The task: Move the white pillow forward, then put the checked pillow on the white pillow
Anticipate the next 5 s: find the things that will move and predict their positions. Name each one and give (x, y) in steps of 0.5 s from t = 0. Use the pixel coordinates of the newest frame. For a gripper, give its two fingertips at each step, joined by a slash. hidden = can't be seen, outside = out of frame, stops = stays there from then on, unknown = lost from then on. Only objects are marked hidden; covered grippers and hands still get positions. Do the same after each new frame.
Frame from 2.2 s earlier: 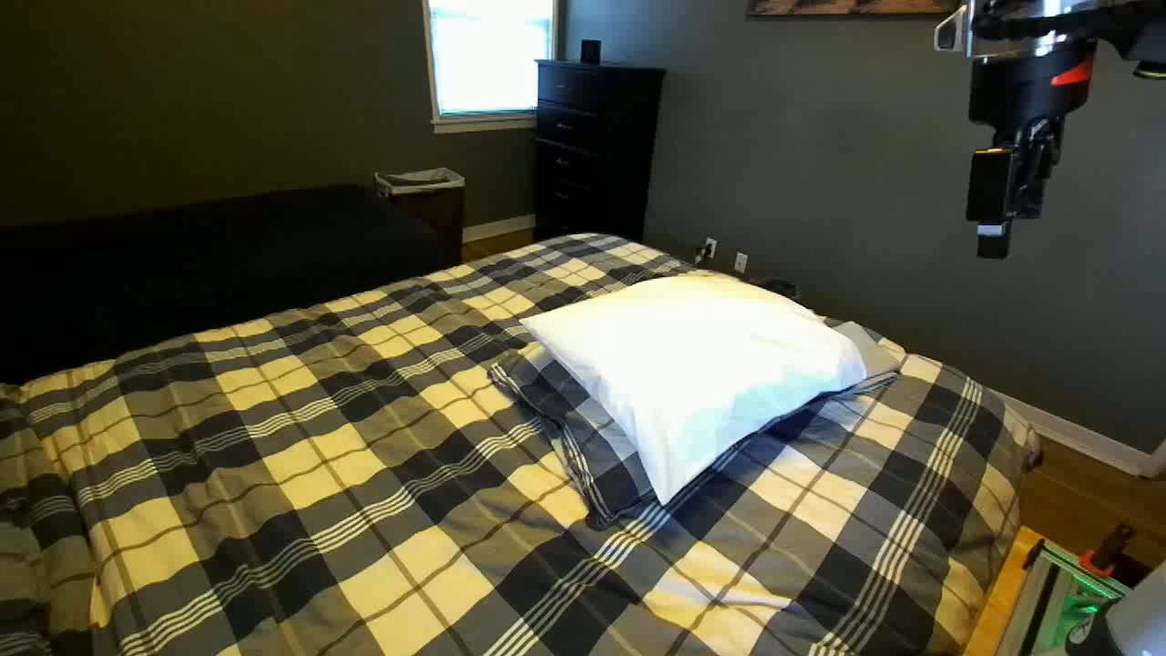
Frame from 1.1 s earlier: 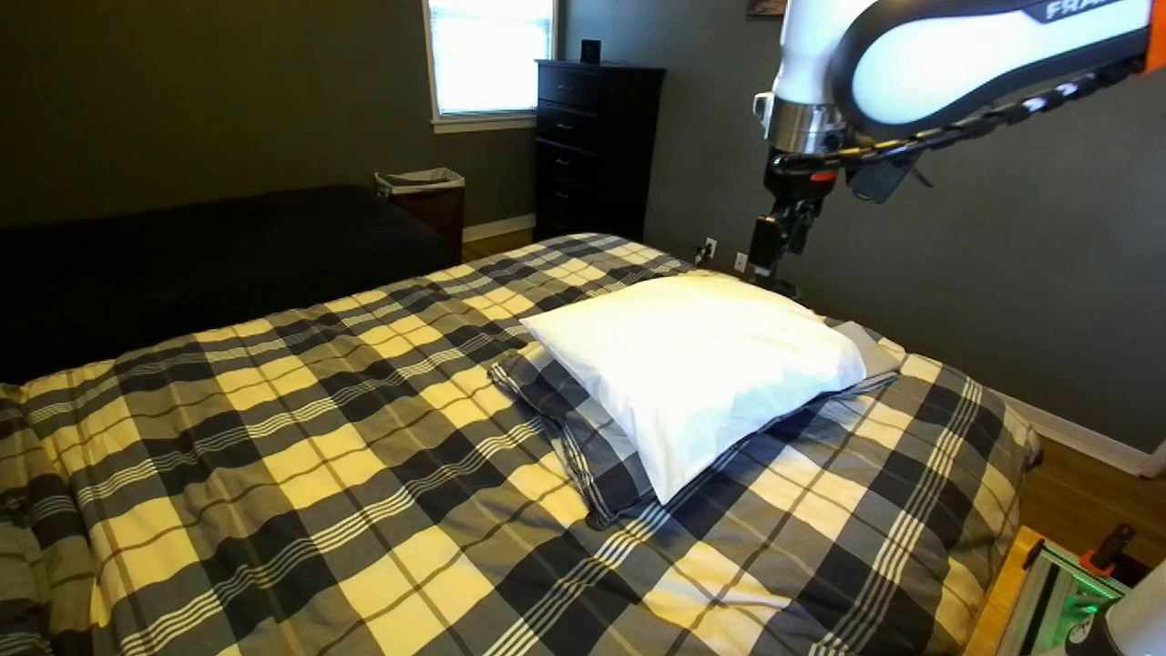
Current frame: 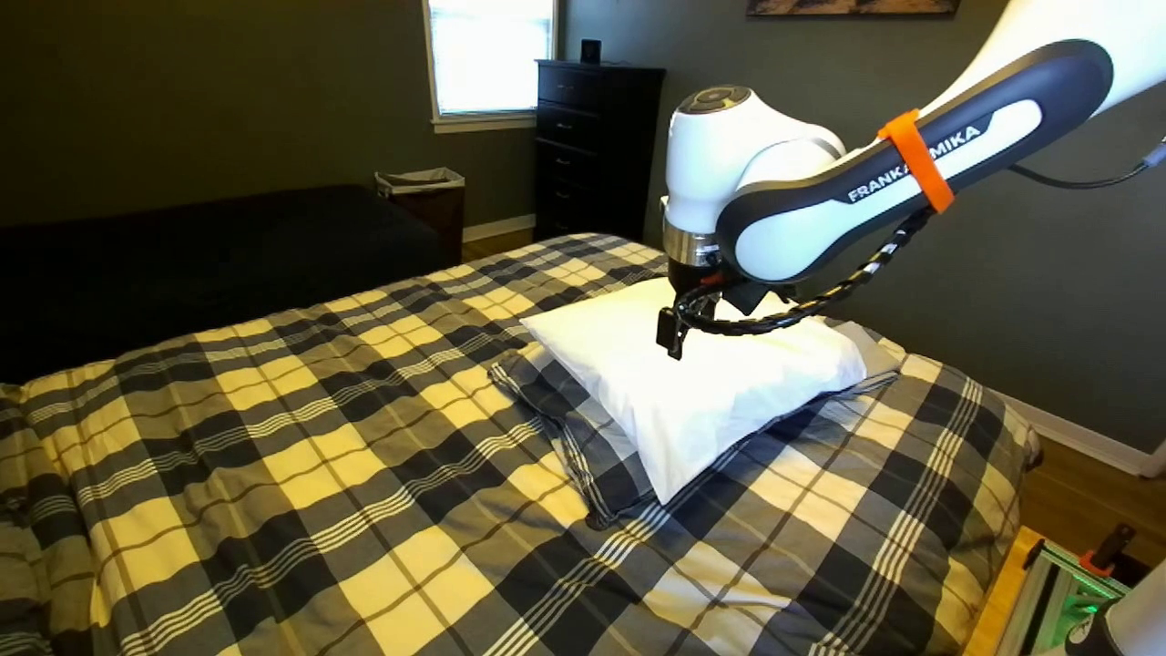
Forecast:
white pillow: (694, 368) (694, 368) (694, 368) (694, 368) (694, 371) (697, 369) (722, 371) (753, 374) (782, 381) (800, 412) (798, 443)
gripper: (705, 319)/(676, 355) (681, 338)/(652, 374) (660, 350)/(630, 386) (641, 368)/(610, 404) (632, 385)/(616, 405) (633, 389)/(631, 393) (682, 391)/(681, 395) (759, 381)/(759, 386) (834, 400)/(836, 404) (858, 445)/(859, 449) (852, 472)/(850, 476)

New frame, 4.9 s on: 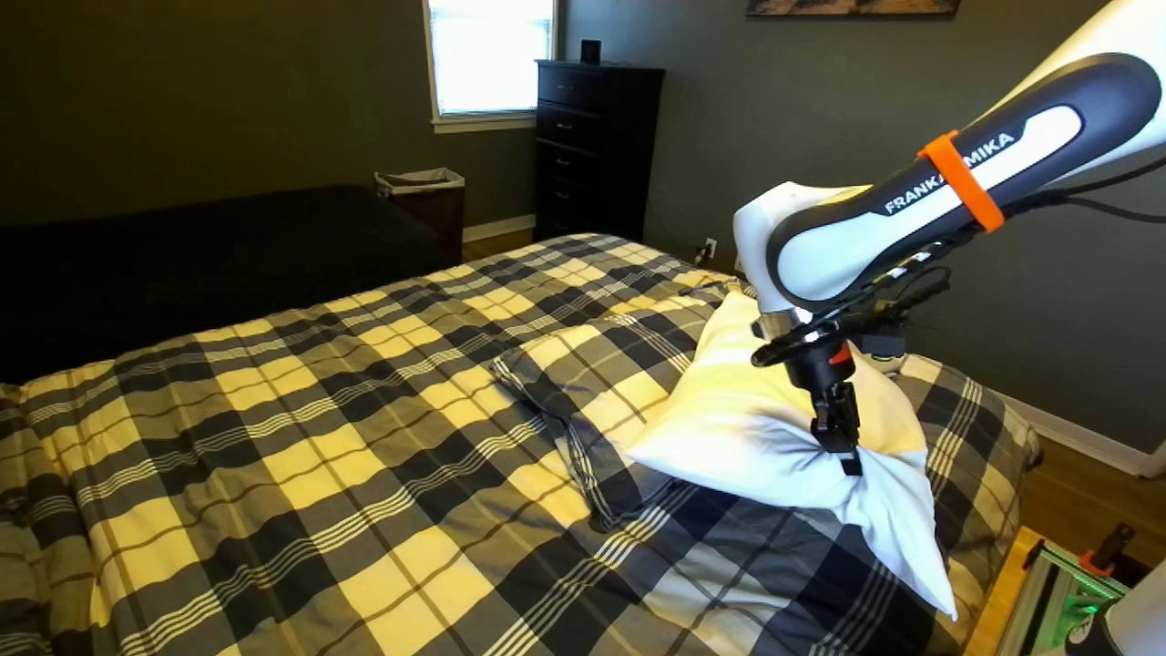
white pillow: (805, 434) (780, 470) (778, 472) (778, 472) (778, 472) (779, 473) (780, 474) (781, 475) (790, 472) (802, 468) (813, 459)
gripper: (857, 467)/(856, 471) (808, 429)/(798, 444) (782, 340)/(755, 367) (781, 330)/(750, 354) (781, 318)/(742, 333) (755, 332)/(715, 343) (745, 349)/(708, 362) (738, 360)/(722, 366) (754, 353)/(749, 355) (805, 343)/(800, 346) (848, 336)/(842, 339)

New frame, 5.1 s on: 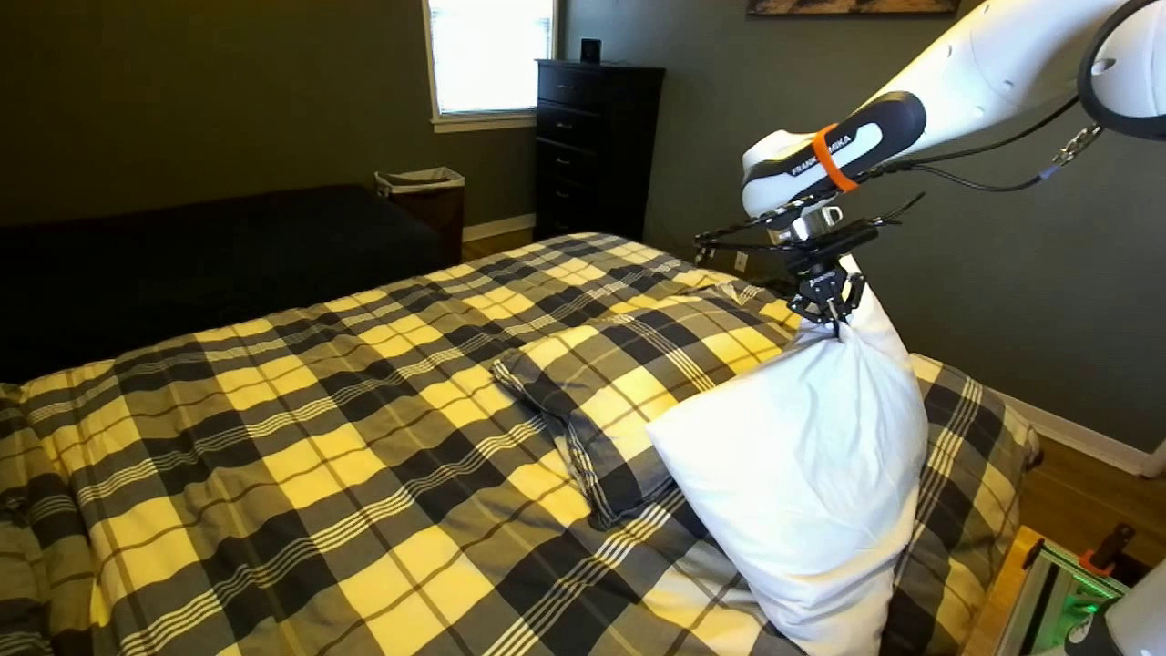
gripper: (850, 336)/(844, 338) (861, 334)/(855, 336) (872, 330)/(865, 332) (907, 339)/(901, 342) (888, 347)/(883, 349) (816, 348)/(810, 349) (771, 330)/(744, 336) (725, 333)/(685, 343) (679, 355)/(640, 371) (644, 372)/(607, 394) (617, 396)/(584, 425)

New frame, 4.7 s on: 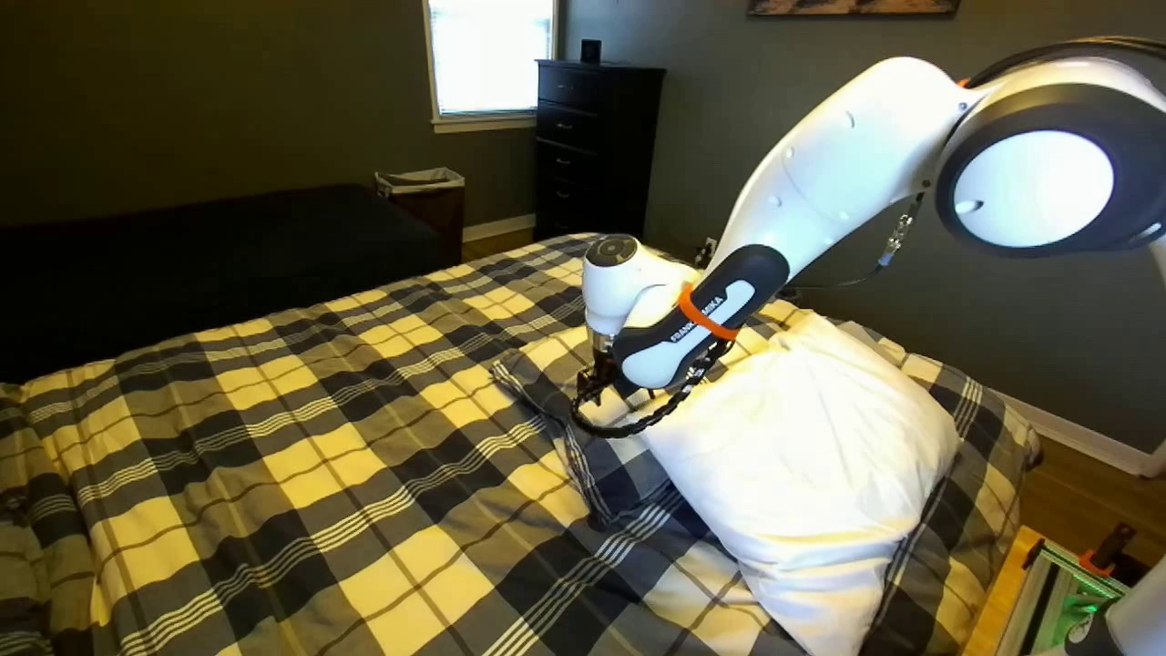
checked pillow: (678, 392) (678, 393) (678, 390) (678, 387) (678, 378) (681, 356) (682, 338) (684, 322) (685, 306) stops
gripper: (633, 378)/(597, 403) (616, 404)/(584, 435) (609, 412)/(590, 432) (594, 405)/(593, 407) (600, 375)/(600, 375) (620, 321)/(620, 321) (653, 267)/(653, 267) (670, 230)/(669, 231) (665, 220)/(665, 221) (678, 217)/(678, 217) (684, 229)/(684, 230)

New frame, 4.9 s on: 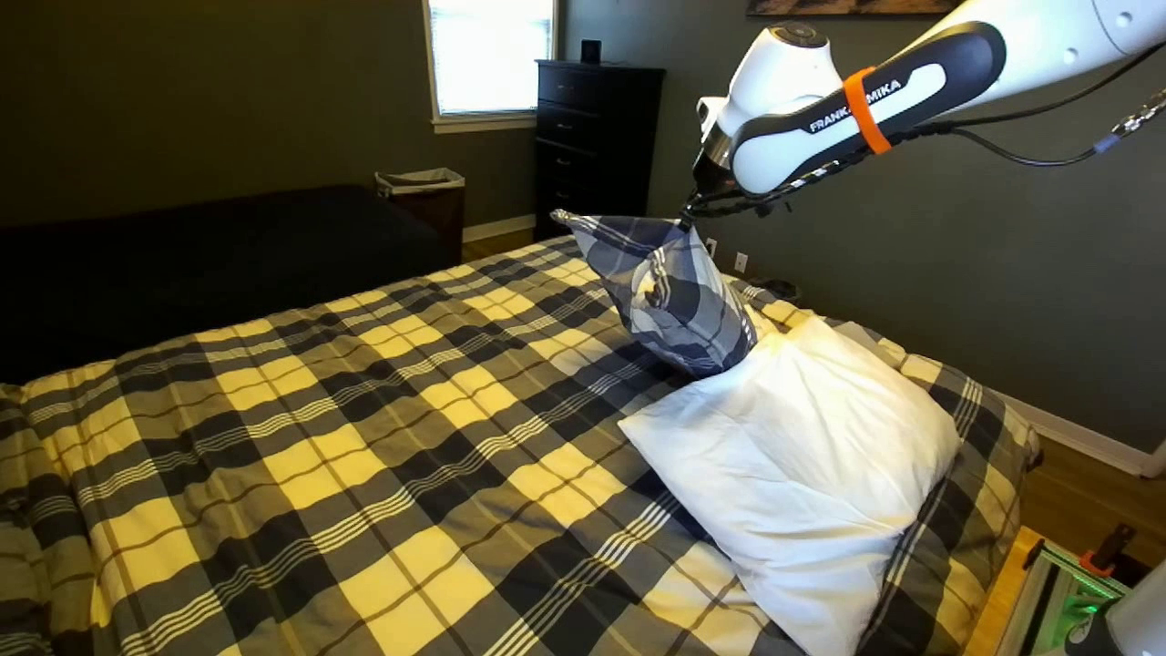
checked pillow: (689, 302) (689, 299) (689, 292) (693, 266) (686, 238) (675, 213) (694, 187) (734, 161) (769, 147) (800, 154) (823, 172)
gripper: (684, 228)/(684, 229) (682, 230)/(681, 231) (685, 205)/(685, 205) (702, 164)/(702, 165) (709, 122)/(709, 122) (714, 80)/(713, 80) (734, 35)/(734, 35) outside outside outside outside

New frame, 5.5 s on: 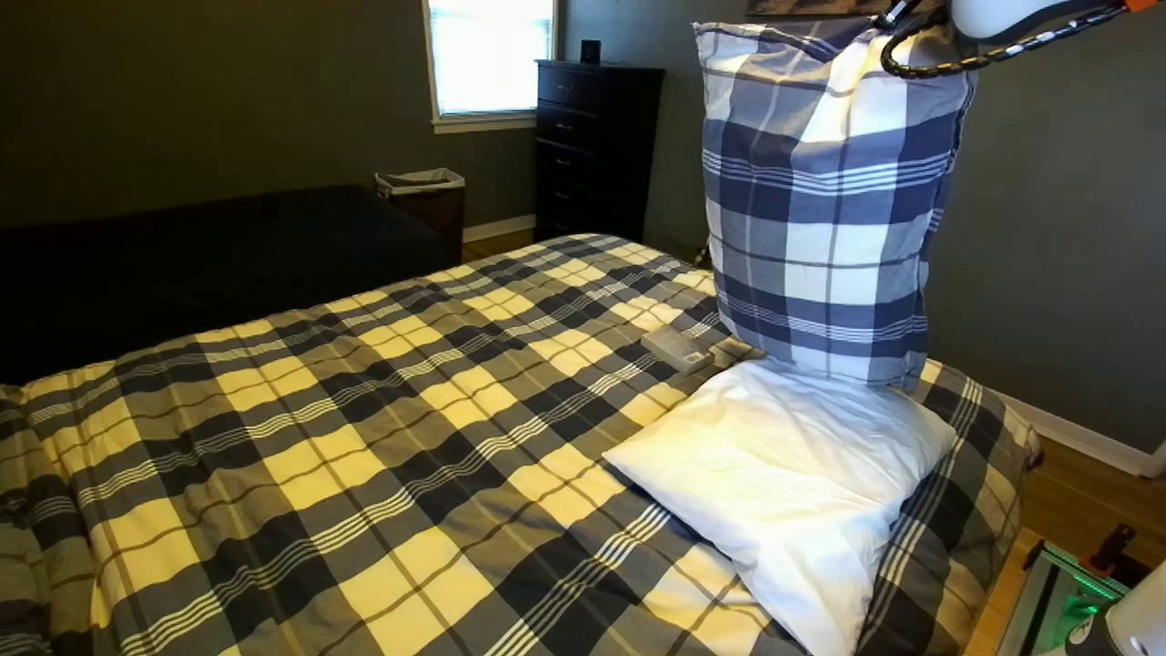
checked pillow: (827, 199) (855, 193) (861, 210) (863, 228) (849, 246) (836, 259) (836, 281) (811, 344) (785, 408) (765, 460) (765, 461)
gripper: (883, 23)/(882, 23) (914, 15)/(914, 16) (932, 17)/(931, 18) (916, 64)/(916, 64) (902, 88)/(901, 89) (883, 120)/(883, 120) (887, 156)/(887, 157) (900, 192)/(900, 192) (905, 179)/(925, 188) (897, 122)/(932, 142) (907, 86)/(921, 106)

